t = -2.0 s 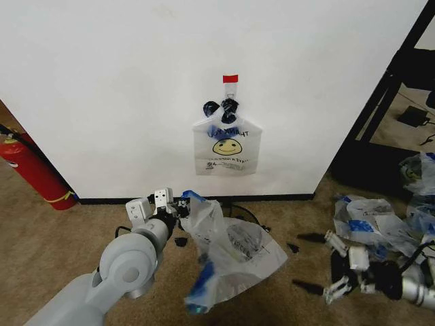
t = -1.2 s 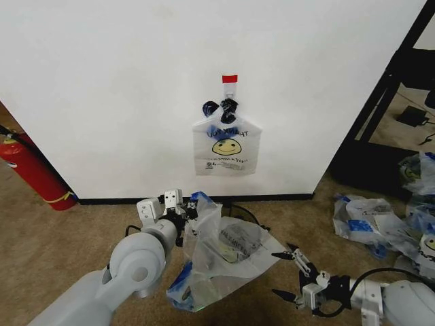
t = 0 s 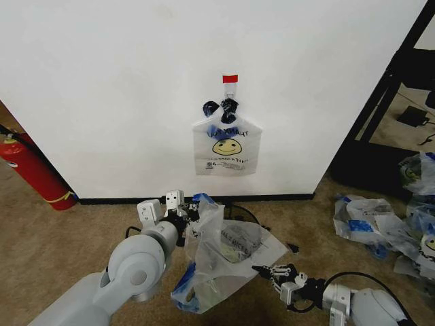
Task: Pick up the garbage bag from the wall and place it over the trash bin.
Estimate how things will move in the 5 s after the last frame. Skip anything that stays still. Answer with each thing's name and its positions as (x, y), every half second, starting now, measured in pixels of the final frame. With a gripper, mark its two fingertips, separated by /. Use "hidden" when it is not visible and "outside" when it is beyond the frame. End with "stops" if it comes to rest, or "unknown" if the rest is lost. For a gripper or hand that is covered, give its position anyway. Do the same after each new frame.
translucent plastic bag with blue handles: (224, 254) (225, 244) (225, 234) (221, 229) (220, 228) (222, 231) (227, 235) (230, 235) stops
robot's left gripper: (198, 202)/(198, 202) (198, 201)/(198, 201) (201, 198)/(201, 198) (204, 201)/(204, 201) (205, 203)/(205, 203) (204, 206)/(204, 206) (204, 206)/(204, 206) (206, 206)/(206, 206) (204, 205)/(204, 205) (207, 206)/(208, 206) (209, 205)/(209, 205)
robot's right gripper: (255, 268)/(255, 268) (257, 238)/(257, 238) (240, 224)/(240, 224) (239, 234)/(238, 234) (237, 233)/(237, 233) (244, 231)/(242, 231) (265, 224)/(251, 220) (294, 220)/(271, 213) (294, 226)/(274, 238) (289, 220)/(272, 234) (281, 230)/(268, 240)

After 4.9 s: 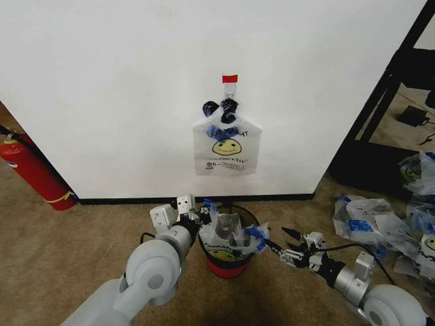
translucent plastic bag with blue handles: (231, 235) (232, 235) (233, 234) (233, 236) (235, 239) (235, 243) (235, 247) (234, 251) stops
robot's left gripper: (209, 205)/(209, 205) (209, 205)/(209, 205) (209, 206)/(209, 206) (207, 209)/(207, 209) (198, 236)/(198, 236) (190, 250)/(190, 250) (191, 260)/(191, 260) (191, 268)/(191, 268) (190, 273)/(190, 273) (189, 269)/(189, 269) (191, 268)/(191, 268)
robot's right gripper: (284, 229)/(269, 240) (269, 234)/(262, 238) (270, 229)/(270, 229) (265, 220)/(265, 220) (275, 236)/(275, 236) (284, 246)/(284, 246) (284, 251)/(284, 251) (282, 258)/(282, 258) (275, 255)/(275, 255) stops

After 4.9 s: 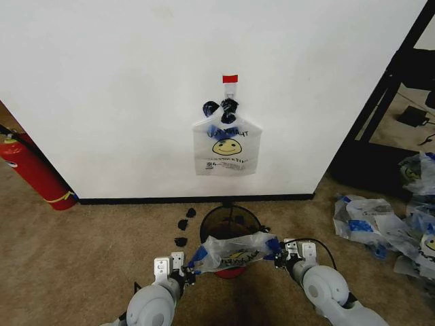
robot's left gripper: (191, 268)/(191, 268) (193, 265)/(193, 265) (187, 263)/(201, 263) (179, 263)/(207, 264) (180, 260)/(208, 263) (179, 208)/(205, 218) (206, 196)/(227, 211) (222, 194)/(238, 210) (221, 198)/(233, 215) (220, 207)/(230, 222) (223, 212)/(227, 218)
robot's right gripper: (275, 252)/(275, 252) (274, 249)/(273, 249) (275, 247)/(270, 247) (285, 245)/(267, 245) (294, 245)/(270, 247) (302, 225)/(275, 228) (316, 224)/(283, 231) (326, 228)/(290, 234) (329, 228)/(293, 234) (328, 226)/(292, 230) (328, 226)/(292, 229)

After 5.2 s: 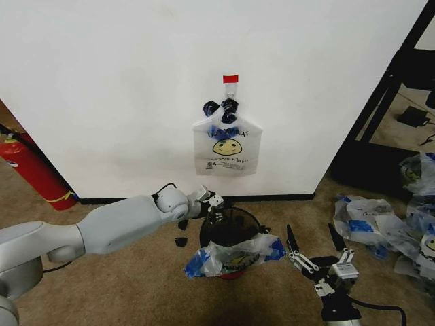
translucent plastic bag with blue handles: (235, 256) (239, 250) (230, 238) (227, 217) (227, 215) (228, 221) (229, 227) stops
black mesh trash bin with red base: (230, 242) (231, 235) (217, 232) (211, 218) (211, 218) (213, 223) (215, 228) stops
robot's left gripper: (224, 214)/(227, 217) (220, 211)/(220, 211) (198, 211)/(198, 211) (185, 212)/(185, 212) (186, 215)/(186, 215) (190, 224)/(190, 224) (188, 227)/(191, 226) (180, 221)/(195, 219) (166, 197)/(191, 197) (181, 197)/(207, 200) (165, 192)/(192, 194)
robot's right gripper: (328, 225)/(292, 228) (327, 223)/(292, 226) (326, 222)/(292, 224) (328, 224)/(295, 225) (328, 226)/(295, 227) (327, 230)/(294, 231) (327, 229)/(294, 230) (332, 226)/(298, 226) (336, 213)/(301, 217) (304, 209)/(281, 215) (267, 203)/(245, 206)

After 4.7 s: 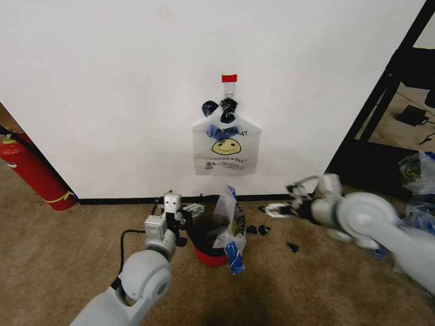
translucent plastic bag with blue handles: (230, 229) (230, 229) (230, 229) (230, 229) (230, 229) (231, 229) (229, 230) (238, 223) (256, 216) (271, 216) (271, 215)
black mesh trash bin with red base: (215, 230) (215, 230) (215, 230) (215, 230) (215, 230) (216, 230) (216, 234) (224, 226) (241, 219) (256, 222) (257, 221)
robot's left gripper: (177, 194)/(203, 196) (165, 191)/(193, 193) (168, 192)/(195, 196) (167, 194)/(193, 197) (169, 195)/(195, 199) (169, 195)/(195, 200) (169, 196)/(196, 200) (172, 196)/(199, 201) (211, 195)/(236, 201) (251, 204)/(270, 206) (262, 206)/(276, 207)
robot's right gripper: (291, 207)/(269, 209) (269, 208)/(246, 211) (266, 222)/(243, 225) (263, 224)/(241, 227) (257, 227)/(237, 228) (244, 229)/(236, 230) (240, 229)/(240, 229) (242, 215)/(242, 215) (273, 211)/(273, 211) (284, 215)/(284, 215) (282, 214)/(282, 214)

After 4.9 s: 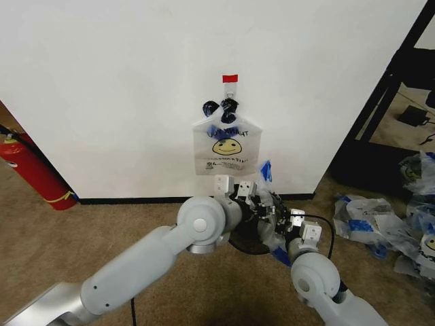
translucent plastic bag with blue handles: (271, 215) (270, 216) (269, 217) (259, 211) (255, 211) (254, 211) (257, 205) (260, 204) stops
black mesh trash bin with red base: (258, 221) (257, 222) (256, 223) (256, 221) (257, 219) (259, 215) (267, 207) (268, 206) stops
robot's left gripper: (261, 206)/(276, 207) (264, 203)/(276, 204) (269, 204)/(269, 204) (232, 199)/(232, 199) (217, 206)/(217, 206) (213, 211)/(213, 211) (208, 217)/(208, 217) (209, 211)/(213, 212) (232, 200)/(251, 213) (247, 215)/(272, 236) (254, 214)/(278, 233)
robot's right gripper: (283, 214)/(283, 214) (282, 216)/(282, 216) (282, 216)/(282, 216) (285, 215)/(285, 215) (290, 215)/(290, 215) (284, 212)/(284, 212) (295, 204)/(295, 204) (294, 208)/(294, 208) stops

